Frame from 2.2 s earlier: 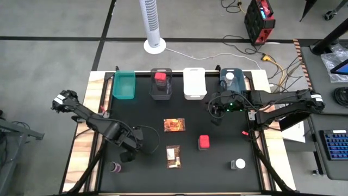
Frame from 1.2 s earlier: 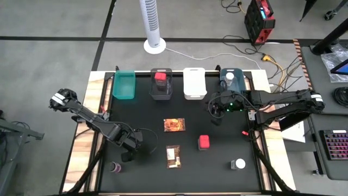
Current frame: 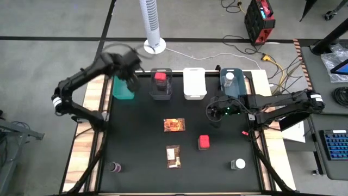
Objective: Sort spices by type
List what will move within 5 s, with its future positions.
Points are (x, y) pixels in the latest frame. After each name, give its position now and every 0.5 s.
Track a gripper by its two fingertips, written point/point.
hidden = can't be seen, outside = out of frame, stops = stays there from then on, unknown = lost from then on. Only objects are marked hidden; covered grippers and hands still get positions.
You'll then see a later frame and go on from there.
left gripper: (130, 71)/(136, 77) (127, 72)/(133, 77) (124, 73)/(130, 78) (122, 74)/(129, 79) (122, 75)/(129, 79) (123, 76)/(130, 80) (122, 76)/(130, 81) (119, 72)/(131, 79) (119, 64)/(132, 72) (147, 82)/(149, 95) (165, 107)/(163, 120)

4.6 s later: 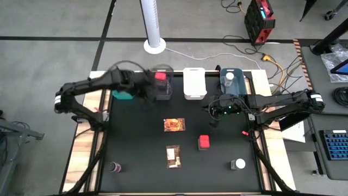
orange spice packet: (175, 125) (175, 125) (175, 125) (176, 126) (178, 119) (182, 107) (185, 106) (187, 107) (190, 108) stops
left gripper: (153, 87)/(152, 101) (168, 113)/(166, 125) (169, 117)/(168, 125) (171, 121)/(170, 126) (173, 116)/(172, 119) (176, 105)/(176, 107) (180, 105)/(180, 107) (180, 103)/(181, 110) (180, 102)/(181, 113) (181, 102)/(181, 115) (185, 103)/(184, 114)
right gripper: (202, 106)/(202, 111) (202, 106)/(202, 111) (203, 105)/(203, 112) (204, 105)/(204, 112) (203, 105)/(202, 112) (200, 105)/(198, 112) (192, 101)/(192, 111) (193, 103)/(193, 109) (194, 106)/(194, 108) (195, 107)/(195, 109) (196, 108)/(196, 110)

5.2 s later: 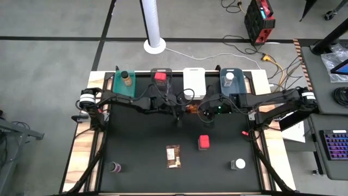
orange spice packet: (192, 109) (194, 110) (195, 111) (195, 111) (194, 112) (195, 110) (195, 108) (201, 90) (196, 79) (195, 76) (195, 77)
left gripper: (187, 102)/(186, 114) (188, 105)/(187, 114) (189, 107)/(188, 115) (189, 110)/(188, 113) (188, 111)/(188, 114) (188, 108)/(187, 115) (189, 104)/(187, 115) (184, 91)/(183, 106) (172, 86)/(171, 101) (165, 87)/(165, 101) (166, 87)/(166, 101)
right gripper: (196, 108)/(196, 111) (198, 109)/(198, 111) (200, 109)/(200, 111) (200, 109)/(200, 112) (200, 109)/(200, 112) (201, 107)/(201, 109) (201, 105)/(201, 107) (206, 90)/(206, 92) (196, 78)/(197, 81) (194, 74)/(196, 76) (194, 75)/(195, 77)

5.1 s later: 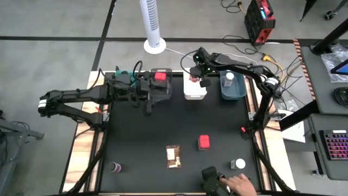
left gripper: (166, 87)/(166, 101) (166, 87)/(166, 101) (167, 88)/(166, 102) (167, 89)/(166, 102) (166, 90)/(165, 103) (164, 93)/(162, 106) (162, 97)/(160, 110) stops
right gripper: (194, 75)/(195, 77) (194, 76)/(195, 78) (193, 75)/(196, 79) (194, 71)/(199, 78) (199, 65)/(203, 74) (208, 75)/(209, 85) (208, 103)/(210, 114) (207, 115)/(212, 127) (203, 123)/(210, 133) (199, 131)/(208, 139) (197, 135)/(208, 143)

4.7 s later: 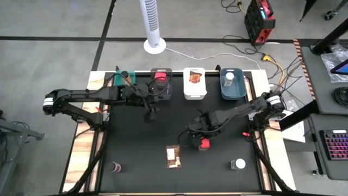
spice container with red lid: (204, 143) (204, 143) (204, 143) (204, 143) hidden (185, 118) (183, 118) (181, 117) (178, 117) (176, 116) (174, 118)
left gripper: (160, 97)/(159, 111) (160, 97)/(159, 111) (160, 97)/(159, 111) (161, 97)/(159, 111) (166, 109)/(160, 120) (170, 117)/(162, 127) (173, 116)/(167, 127) (178, 112)/(176, 125) (177, 112)/(176, 123) (176, 112)/(175, 122) (173, 113)/(172, 123)
right gripper: (197, 134)/(207, 142) (197, 136)/(208, 144) (198, 139)/(208, 146) (198, 140)/(208, 146) (195, 133)/(203, 140) (187, 119)/(190, 128) (182, 113)/(183, 123) (181, 112)/(182, 122) (179, 111)/(180, 122) (179, 109)/(180, 123) (188, 106)/(189, 124)

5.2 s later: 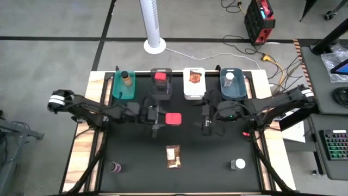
spice container with red lid: (173, 119) (167, 119) (169, 118) (170, 116) (169, 114) (171, 105) (167, 89) (160, 83) (160, 86) stops
left gripper: (172, 114)/(171, 125) (166, 114)/(165, 125) (169, 113)/(168, 124) (170, 112)/(170, 123) (170, 108)/(170, 123) (164, 101)/(165, 114) (152, 95)/(155, 106) (142, 91)/(146, 101) stops
right gripper: (193, 106)/(194, 124) (185, 107)/(185, 127) (177, 108)/(177, 125) (172, 109)/(172, 122) (169, 109)/(170, 120) (170, 100)/(171, 111) (166, 84)/(167, 95) (160, 79)/(161, 90) (160, 82)/(160, 92) stops

